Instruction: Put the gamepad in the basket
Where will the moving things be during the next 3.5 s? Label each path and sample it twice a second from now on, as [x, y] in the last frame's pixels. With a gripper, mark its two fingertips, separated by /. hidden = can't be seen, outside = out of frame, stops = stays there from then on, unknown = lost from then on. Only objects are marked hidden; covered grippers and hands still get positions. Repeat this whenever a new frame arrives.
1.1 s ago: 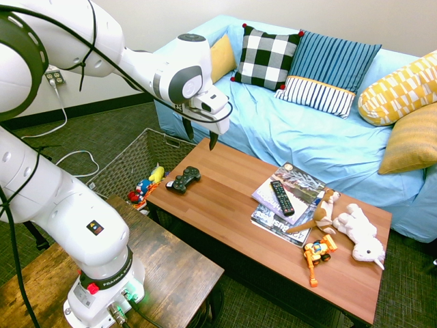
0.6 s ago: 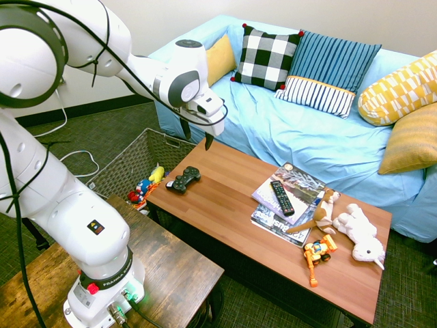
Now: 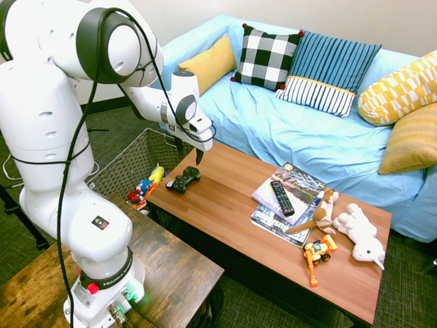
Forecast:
black gamepad: [184, 179] [184, 179] [184, 179] [184, 179] [182, 179] [175, 169] [155, 155] [143, 152]
gripper: [198, 162]/[183, 153] [194, 168]/[180, 161] [192, 179]/[179, 169] [190, 184]/[178, 174] [189, 183]/[179, 176] [186, 175]/[178, 170] [163, 152]/[155, 149] [151, 161]/[144, 159]

